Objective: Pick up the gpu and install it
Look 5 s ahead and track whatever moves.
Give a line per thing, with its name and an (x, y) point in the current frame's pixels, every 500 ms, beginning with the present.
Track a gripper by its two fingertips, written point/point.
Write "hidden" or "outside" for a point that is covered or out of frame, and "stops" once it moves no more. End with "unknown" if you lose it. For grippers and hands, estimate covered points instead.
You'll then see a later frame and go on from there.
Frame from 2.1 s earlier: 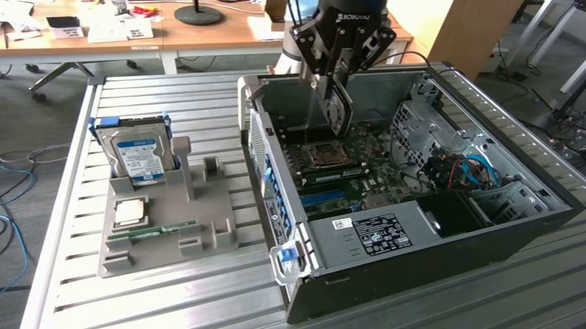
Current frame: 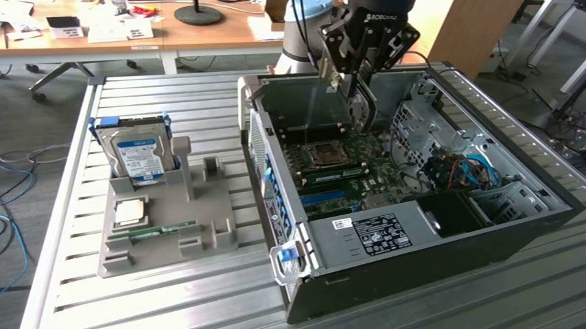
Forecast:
green graphics card with black fan: (353, 93) (356, 93) (359, 93) (362, 92) (362, 92) (363, 92) (366, 91) (369, 91) (371, 91) stops
gripper: (358, 93)/(347, 94) (362, 93)/(351, 94) (366, 92)/(355, 93) (366, 92)/(356, 93) (366, 92)/(356, 93) (368, 92)/(357, 93) (371, 92)/(360, 93) (374, 92)/(364, 93) (379, 91)/(368, 92) stops

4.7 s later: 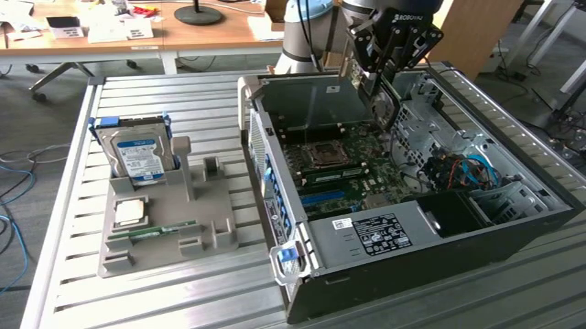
green graphics card with black fan: (375, 90) (375, 90) (376, 90) (379, 90) (383, 89) (386, 88) (390, 88) (394, 87) (398, 87) (402, 86) (404, 86)
gripper: (380, 91)/(370, 92) (380, 91)/(370, 92) (382, 91)/(372, 92) (385, 91)/(375, 92) (389, 90)/(379, 91) (393, 90)/(383, 91) (397, 90)/(387, 91) (401, 89)/(391, 90) (405, 89)/(396, 90) (409, 89)/(400, 90) (410, 89)/(401, 89)

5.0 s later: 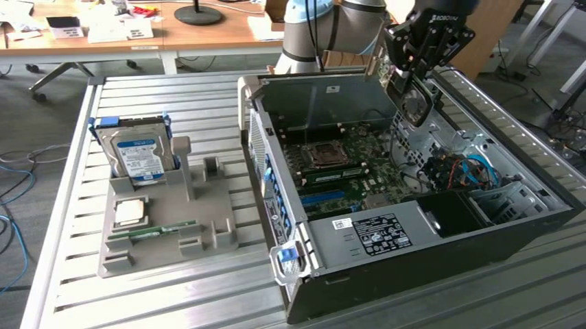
green graphics card with black fan: (404, 86) (404, 86) (406, 86) (410, 85) (414, 85) (417, 84) (420, 83) (422, 83) (423, 83) (425, 82) (429, 82)
gripper: (410, 89)/(401, 89) (411, 89)/(401, 89) (413, 88)/(403, 89) (417, 88)/(408, 89) (421, 88)/(412, 89) (425, 87)/(416, 88) (429, 87)/(420, 88) (430, 87)/(421, 88) (431, 87)/(421, 88) (433, 87)/(424, 88) (436, 87)/(427, 87)

